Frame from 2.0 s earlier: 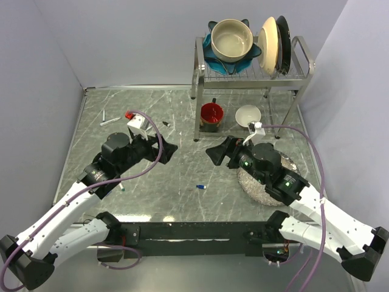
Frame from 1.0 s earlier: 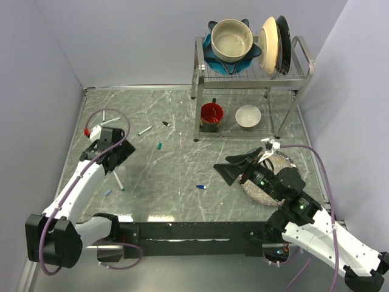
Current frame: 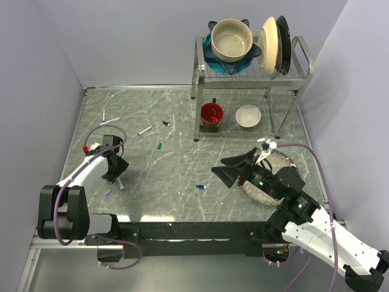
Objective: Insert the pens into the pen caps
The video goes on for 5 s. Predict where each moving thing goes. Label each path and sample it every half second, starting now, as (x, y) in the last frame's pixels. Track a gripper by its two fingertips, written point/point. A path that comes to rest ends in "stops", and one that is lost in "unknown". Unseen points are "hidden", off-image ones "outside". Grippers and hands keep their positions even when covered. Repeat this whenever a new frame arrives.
white pen with green end: (118, 179) (119, 179) (121, 177) (153, 163) (173, 168) (173, 169) (173, 169) (188, 162) (202, 162) (215, 161) (216, 161)
robot's left gripper: (114, 180)/(122, 171) (115, 180)/(120, 174) (119, 175)/(119, 175) (156, 156)/(156, 156) (173, 161)/(173, 161) (173, 164)/(173, 164) (172, 164)/(173, 164) (158, 149)/(169, 144) (149, 142)/(153, 140) (154, 137)/(154, 137) (159, 140)/(159, 140)
robot's right gripper: (211, 167)/(221, 159) (212, 167)/(221, 159) (210, 168)/(219, 161) (195, 173)/(203, 168) (179, 180)/(184, 177) (172, 176)/(175, 174) (170, 178)/(170, 177) (189, 167)/(190, 166) (207, 167)/(208, 166) (210, 168)/(211, 167) (210, 168)/(212, 166)

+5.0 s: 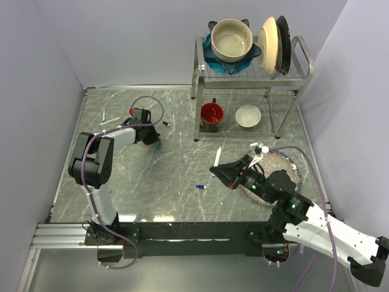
white pen with green end: (216, 161) (216, 161) (217, 161) (218, 161) (221, 161) (220, 161) (218, 161) (208, 165) (190, 174) (180, 173) (179, 173)
green pen cap: (159, 146) (160, 147) hidden (162, 150) (162, 150) (161, 150) (159, 153) (159, 158) (172, 149) stops
robot's left gripper: (159, 140)/(159, 140) (163, 143)/(163, 143) (163, 154)/(163, 154) (156, 139)/(159, 136) (159, 151)/(162, 147) (157, 153)/(161, 148) (159, 152)/(159, 152) (158, 156)/(159, 156) (172, 147)/(172, 147) stops
robot's right gripper: (210, 168)/(212, 166) (210, 168)/(212, 167) (210, 168)/(212, 167) (212, 168)/(213, 167) (214, 167)/(216, 166) (214, 167)/(216, 166) (212, 167)/(214, 166) (202, 173)/(204, 171) (187, 183)/(188, 182) (177, 181)/(178, 180) (176, 181)/(177, 180)

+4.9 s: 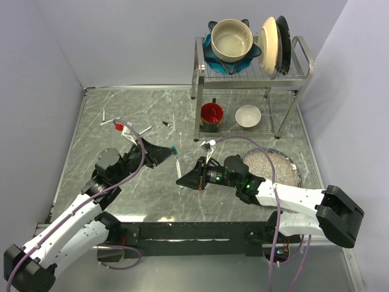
green pen cap: (174, 150) (173, 151) (172, 151) (172, 151) (172, 153) (172, 153) (172, 153) (172, 155) (173, 158) (174, 155) (175, 150)
robot's left gripper: (174, 149)/(174, 149) (173, 150)/(173, 150) (172, 150)/(172, 150) (171, 150)/(171, 150) (172, 152)/(172, 152) (172, 152)/(172, 152) (171, 152)/(171, 152) (172, 153)/(172, 153) (173, 158)/(173, 158) (173, 158)/(174, 158) (173, 162)/(176, 165)
robot's right gripper: (176, 181)/(177, 180) (176, 180)/(177, 179) (175, 182)/(175, 181) (174, 183)/(174, 182) (173, 183)/(174, 182) (174, 183)/(174, 182) (174, 182)/(175, 181) (174, 183)/(175, 182) (176, 185)/(177, 184) (176, 181)/(177, 179) (176, 172)/(177, 170)

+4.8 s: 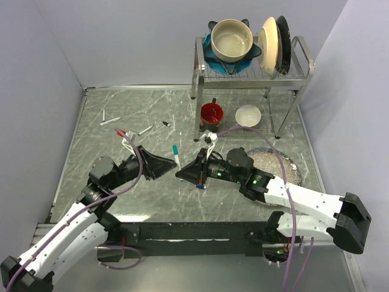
white pen with green end: (179, 165) (178, 168) (178, 169) (178, 170) (179, 170) (178, 172) (178, 173) (177, 176) (176, 174) stops
green pen cap: (175, 150) (175, 152) (175, 153) (175, 154) (176, 154) (175, 156) (174, 157) (173, 161) (169, 160) stops
robot's left gripper: (173, 161)/(176, 163) (175, 161)/(177, 165) (179, 164)/(179, 165) (179, 165)/(179, 165) (179, 163)/(180, 171) (180, 153)/(181, 162) (181, 151)/(182, 158) (180, 157)/(180, 157) (176, 156)/(175, 156) (174, 155)/(174, 155) (178, 155)/(178, 155)
robot's right gripper: (176, 174)/(177, 172) (177, 176)/(177, 174) (176, 179)/(176, 177) (174, 184)/(175, 177) (174, 183)/(174, 181) (174, 186)/(174, 184) (174, 188)/(174, 185) (173, 188)/(174, 186) (176, 185)/(176, 183) (173, 184)/(174, 182) (176, 183)/(177, 181)

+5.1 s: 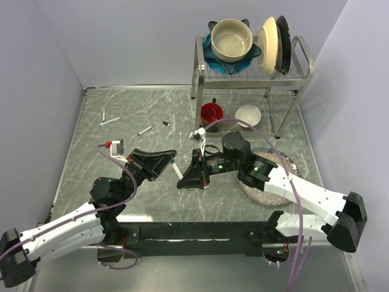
white pen with green end: (178, 172) (179, 170) (186, 167) (168, 167) (166, 168) (165, 173) stops
green pen cap: (171, 159) (171, 156) (183, 153) hidden hidden (165, 162) stops
thin white pen with black tip: (145, 130) (145, 130) (145, 130) hidden hidden (145, 130) (145, 130) (145, 130) (146, 130) (146, 131) (146, 146)
robot's left gripper: (178, 155)/(178, 155) (178, 152)/(178, 153) (189, 150)/(190, 150) (167, 150)/(168, 150) (165, 154)/(166, 154) (159, 161)/(168, 159) (131, 121)/(142, 115) (133, 122)/(143, 120) (139, 128)/(149, 127) (145, 130)/(146, 130) (145, 144)/(145, 143)
robot's right gripper: (177, 183)/(177, 181) (176, 180)/(177, 178) (182, 168)/(184, 163) (202, 175)/(210, 163) (204, 175)/(213, 163) (204, 175)/(213, 164) (204, 176)/(213, 164) stops

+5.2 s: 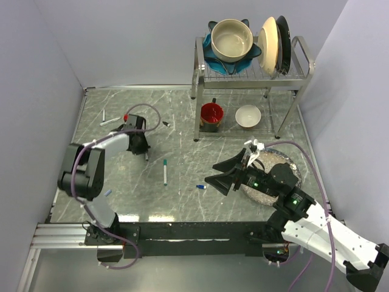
thin white pen with black tip: (145, 151) (172, 150) (186, 159) (190, 162) (194, 162) (206, 161) (219, 162) (224, 163) stops
robot's left gripper: (146, 152)/(146, 152) (172, 148)/(172, 148) (187, 159)/(187, 159) (190, 162)/(190, 162) (189, 159)/(192, 161) (161, 139)/(176, 132) (141, 118)/(156, 108) (162, 106)/(163, 106) (167, 113)/(167, 113) (164, 121)/(164, 121) (162, 129)/(163, 129)
robot's right gripper: (204, 177)/(212, 166) (190, 176)/(197, 170) (184, 173)/(188, 169) (184, 170)/(185, 167) (186, 168)/(186, 168) (200, 165)/(200, 164) (212, 165)/(212, 165) (216, 166)/(217, 165) stops

